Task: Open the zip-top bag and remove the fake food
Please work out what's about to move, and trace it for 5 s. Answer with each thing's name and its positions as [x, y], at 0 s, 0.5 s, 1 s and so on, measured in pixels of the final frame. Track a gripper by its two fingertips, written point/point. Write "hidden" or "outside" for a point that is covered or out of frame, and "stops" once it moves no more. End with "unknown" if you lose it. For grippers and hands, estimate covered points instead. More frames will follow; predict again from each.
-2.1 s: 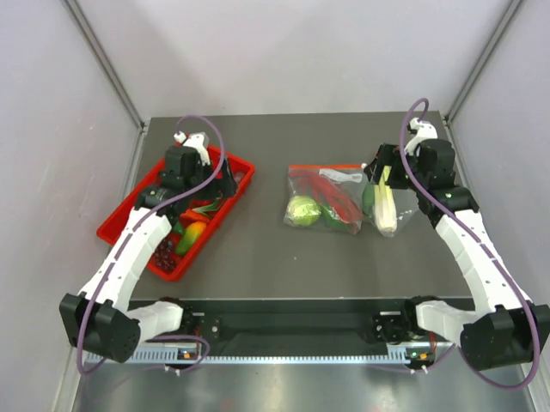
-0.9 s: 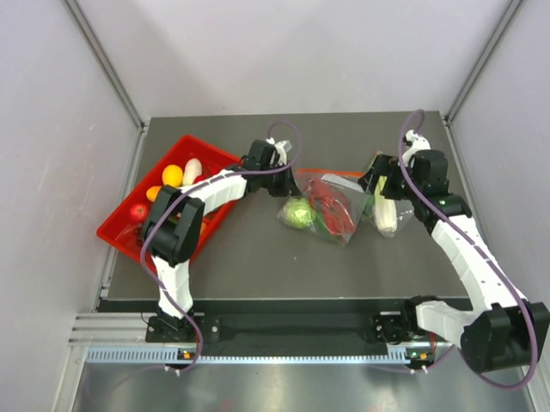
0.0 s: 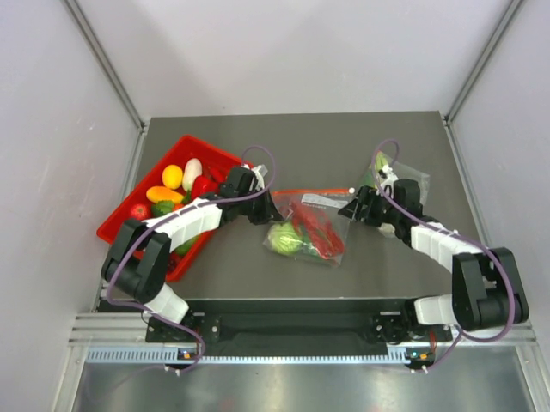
zip-top bag with orange zipper: [309, 224] [313, 228] [311, 218] [314, 218] [318, 221] [317, 222] [314, 226] [315, 229] stops
red toy lobster: [316, 229] [321, 231] [317, 227] [318, 229] [320, 232] [319, 232] [315, 236] stops
light green toy cabbage: [284, 238] [290, 245] [294, 239] [307, 239] [321, 241] [320, 242] [318, 246] stops
robot's left gripper: [283, 221]/[283, 221] [285, 228]/[290, 227] [280, 184]/[299, 192] [293, 156]/[308, 168] [302, 165]/[312, 174] [313, 173]/[319, 181] [317, 178]/[319, 181] [319, 187]/[319, 187] [320, 192]/[320, 192] [317, 188]/[317, 188] [314, 192]/[314, 192]
robot's right gripper: [340, 211]/[354, 215] [335, 206]/[335, 206] [328, 189]/[328, 189] [322, 200]/[322, 200] [323, 204]/[323, 204] [320, 206]/[320, 206] [319, 206]/[319, 206] [320, 208]/[324, 203] [315, 202]/[319, 197] [309, 200]/[309, 200] [317, 194]/[317, 194]

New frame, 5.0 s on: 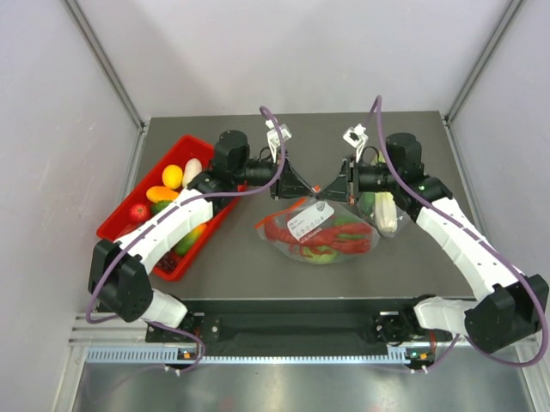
zip-top bag with orange zipper: [317, 230] [315, 230] [313, 230] [312, 230] [311, 228] [309, 227] [308, 230] [306, 232] [305, 232] [303, 232] [298, 228]
red toy lobster: [320, 237] [319, 238] [317, 238] [316, 238] [314, 237] [313, 236] [312, 236] [312, 235] [311, 235] [308, 235] [301, 233]
light green toy cabbage: [320, 248] [319, 248] [318, 248] [318, 248] [318, 247] [317, 246] [317, 246] [316, 246] [315, 246] [312, 246] [303, 245]
robot's left gripper: [314, 192]/[314, 192] [302, 199]/[302, 199] [300, 200]/[300, 200] [299, 194]/[299, 194] [297, 194]/[297, 194] [290, 199]/[290, 199] [285, 208]/[285, 208] [282, 212]/[282, 212] [282, 209]/[282, 209] stops
robot's right gripper: [317, 194]/[317, 194] [324, 182]/[324, 182] [310, 186]/[316, 179] [300, 201]/[302, 198] [302, 198]/[302, 198] [301, 193]/[301, 193] [301, 188]/[301, 188] [294, 183]/[298, 177] [287, 196]/[288, 190] [282, 202]/[282, 202] [285, 191]/[285, 191]

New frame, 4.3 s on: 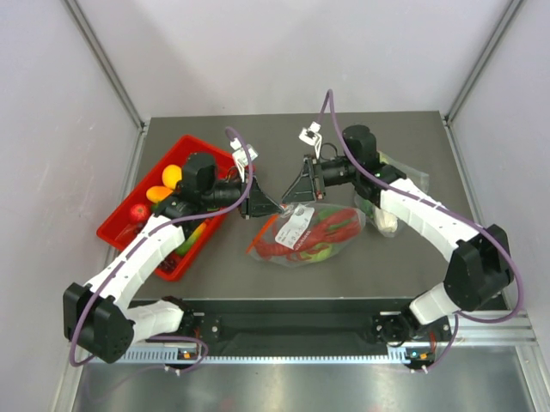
zip-top bag with orange zipper: [305, 233] [300, 229] [295, 226] [291, 222] [292, 217] [288, 214] [282, 215] stops
red toy lobster: [310, 236] [303, 234] [296, 232] [292, 228] [292, 224] [289, 222] [283, 224] stops
light green toy cabbage: [315, 246] [306, 246] [297, 245] [290, 243] [289, 244] [288, 246] [282, 249] [278, 251] [280, 248] stops
robot's left gripper: [282, 209]/[282, 209] [282, 207]/[282, 207] [279, 210]/[279, 210] [277, 213]/[277, 213] [272, 216]/[272, 216] [267, 220]/[267, 220] [260, 219]/[260, 219] [259, 223]/[259, 223] [262, 218]/[262, 218] stops
robot's right gripper: [281, 201]/[281, 199] [283, 195]/[283, 195] [290, 185]/[290, 185] [299, 175]/[299, 175] [303, 160]/[303, 160] [299, 157]/[299, 157] [300, 148]/[300, 148] [306, 147]/[311, 146] [284, 169]/[299, 168] [281, 180]/[296, 180] [277, 181]/[293, 180]

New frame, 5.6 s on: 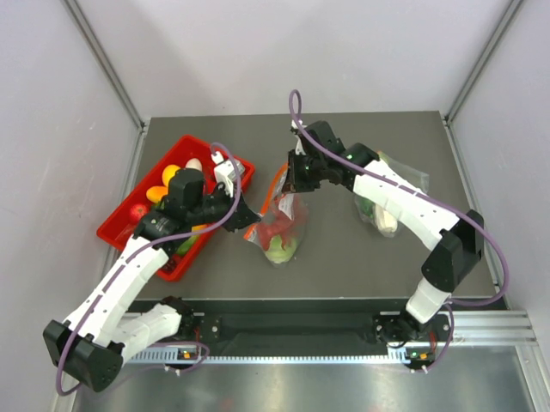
zip-top bag with orange zipper: [279, 215] [280, 215] [282, 214] [284, 210] [285, 205] [286, 201] [284, 197] [284, 186] [283, 186] [282, 191] [281, 207]
red toy lobster: [280, 223] [280, 223] [282, 222] [283, 220] [284, 218] [285, 216] [284, 215] [283, 204] [283, 204] [282, 206] [281, 213]
light green toy cabbage: [280, 247] [281, 247] [281, 247] [281, 244] [282, 238] [283, 232] [286, 228] [289, 215] [288, 215] [286, 220] [278, 238]
robot's left gripper: [260, 218]/[260, 218] [260, 200]/[272, 205] [266, 199]/[268, 200] [261, 195]/[261, 195] [258, 192]/[258, 192] [265, 193]/[265, 193] [264, 186]/[277, 192] [255, 196]/[270, 203] [263, 206]/[280, 213] [268, 205]/[268, 205] [279, 199]/[279, 200]
robot's right gripper: [283, 191]/[284, 191] [283, 191]/[283, 191] [287, 191]/[287, 191] [300, 189]/[300, 189] [309, 186]/[309, 186] [304, 187]/[304, 187] [292, 178]/[292, 178] [287, 167]/[287, 167] [286, 168]/[286, 168] [285, 169]/[285, 169] [276, 163]/[301, 159]

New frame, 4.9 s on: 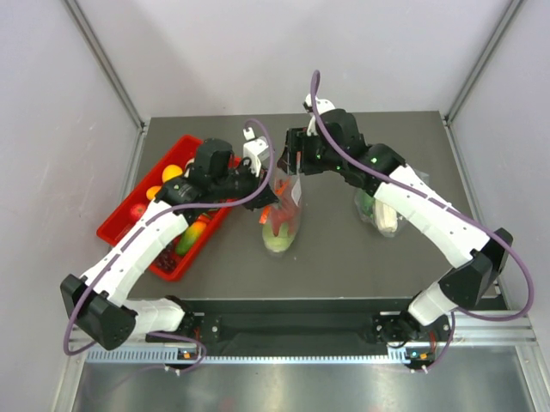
zip-top bag with orange zipper: [281, 207] [283, 209] [278, 209] [284, 209] [284, 209] [284, 209] [285, 208] [285, 205] [285, 202] [288, 201] [291, 202]
red toy lobster: [281, 212] [282, 219] [278, 216] [284, 219] [284, 219] [284, 219] [285, 218] [286, 216] [286, 213] [288, 206] [291, 203]
light green toy cabbage: [278, 237] [275, 244] [273, 239] [284, 239] [284, 239] [284, 238] [285, 237] [285, 236] [284, 234] [284, 227] [285, 224]
robot's left gripper: [278, 198]/[278, 199] [275, 202]/[275, 203] [273, 201]/[274, 201] [270, 190]/[283, 205] [268, 187]/[279, 196] [270, 200]/[280, 207] [274, 209]/[276, 210] [276, 209]/[276, 209] [275, 205]/[275, 205] stops
robot's right gripper: [279, 163]/[299, 161] [277, 160]/[307, 159] [270, 179]/[301, 181] [279, 192]/[279, 192] [279, 191]/[279, 191] [280, 190]/[280, 190] [281, 191]/[281, 191] [285, 188]/[285, 188] [293, 181]/[293, 181] [299, 172]/[299, 172] [305, 166]/[305, 166]

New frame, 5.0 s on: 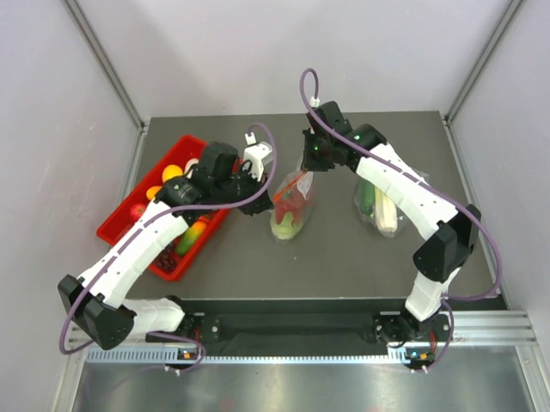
zip-top bag with orange zipper: [291, 202] [300, 195] [300, 193] [299, 196] [298, 197] [297, 197] [297, 197] [295, 190] stops
red toy lobster: [291, 203] [300, 206] [302, 210] [301, 212] [301, 213] [300, 212] [300, 212] [295, 205] stops
light green toy cabbage: [285, 224] [293, 217] stops
robot's left gripper: [272, 205]/[272, 206] [271, 165]/[288, 173] [289, 163]/[306, 163] [293, 160]/[307, 159] [292, 165]/[305, 165] [288, 164]/[301, 164] [294, 166]/[299, 166] [297, 167]/[297, 167] [296, 166]/[296, 166] [295, 167]/[295, 167] [276, 164]/[288, 165]
robot's right gripper: [305, 166]/[305, 166] [313, 169]/[313, 169] [308, 178]/[308, 178] [303, 181]/[303, 181] [302, 182]/[302, 182] [301, 182]/[301, 182] [300, 181]/[300, 181] [295, 183]/[303, 182] [296, 187]/[305, 186] [288, 180]/[299, 179] [295, 183]/[295, 183]

